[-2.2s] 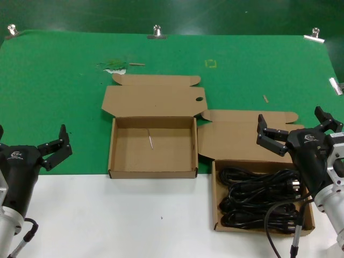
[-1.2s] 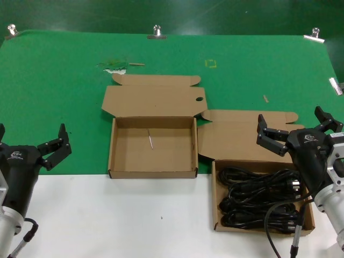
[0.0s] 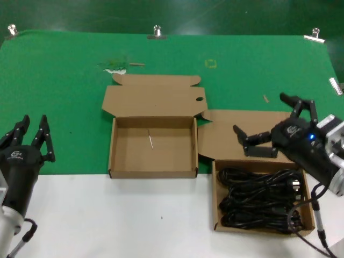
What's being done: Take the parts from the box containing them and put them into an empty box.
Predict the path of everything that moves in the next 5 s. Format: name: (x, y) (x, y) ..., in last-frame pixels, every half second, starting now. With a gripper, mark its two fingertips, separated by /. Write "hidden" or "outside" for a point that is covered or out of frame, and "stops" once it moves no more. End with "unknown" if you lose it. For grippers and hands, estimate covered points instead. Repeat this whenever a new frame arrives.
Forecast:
robot's left gripper: (31, 118)/(51, 119) (38, 117)/(44, 118) stops
robot's right gripper: (238, 127)/(283, 96) (238, 150)/(260, 95) (274, 219)/(260, 158) (293, 220)/(270, 168) (295, 223)/(271, 174) (280, 205)/(259, 159) (268, 206)/(248, 161) (271, 212)/(253, 170) (264, 208)/(252, 176) (257, 201)/(252, 185) (252, 190)/(249, 182)

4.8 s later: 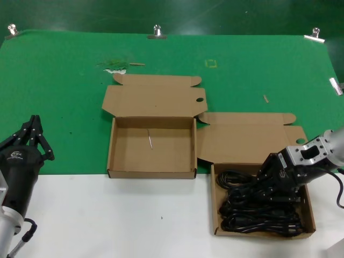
bundled black power cord: (263, 192) (257, 171) (223, 135) (176, 127) (158, 130) (156, 136) (156, 139) (157, 141) (153, 144) (142, 152) (142, 152)
robot's right gripper: (254, 197)/(251, 187) (247, 171)/(245, 163) (215, 140)/(213, 132) (168, 129)/(167, 120) (149, 134)/(148, 126) (150, 139)/(149, 131) (149, 151)/(148, 143) (151, 148)/(150, 140) (148, 148)/(148, 139) (148, 150)/(147, 136) (149, 156)/(148, 125)

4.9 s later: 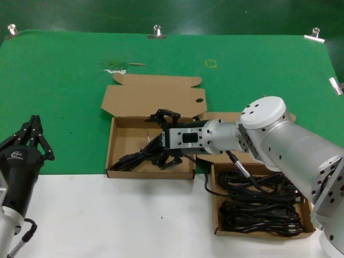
robot's left gripper: (39, 117)/(43, 117) (36, 118)/(46, 118) (29, 118)/(53, 119) (17, 122)/(65, 123) (12, 124)/(70, 125) (12, 125)/(72, 125) stops
robot's right gripper: (148, 154)/(148, 127) (151, 161)/(150, 120) (143, 171)/(146, 124) (125, 178)/(141, 133) (130, 167)/(160, 129) (163, 147)/(204, 121) (221, 129)/(270, 115) (262, 119)/(317, 112) stops

